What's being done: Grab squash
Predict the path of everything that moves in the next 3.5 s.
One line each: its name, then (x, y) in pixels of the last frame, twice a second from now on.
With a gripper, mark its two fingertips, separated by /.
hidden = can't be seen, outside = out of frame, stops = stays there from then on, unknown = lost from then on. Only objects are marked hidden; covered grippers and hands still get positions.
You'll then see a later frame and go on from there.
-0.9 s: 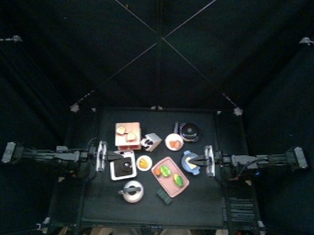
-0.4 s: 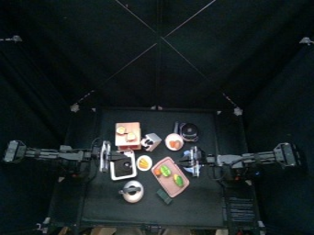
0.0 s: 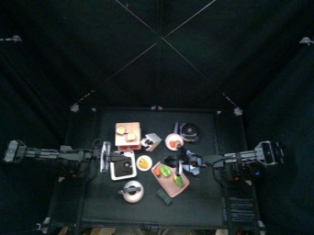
left gripper: (128, 157)/(128, 157) (128, 158)/(128, 158) (127, 158)/(127, 158) (127, 159)/(127, 156) (127, 161)/(127, 155) (126, 162)/(126, 157) stops
right gripper: (164, 163)/(164, 163) (153, 166)/(153, 166) (149, 165)/(149, 166) (145, 161)/(144, 166) (142, 158)/(141, 166) (141, 158)/(139, 166) (143, 160)/(141, 168) (144, 161)/(142, 169)

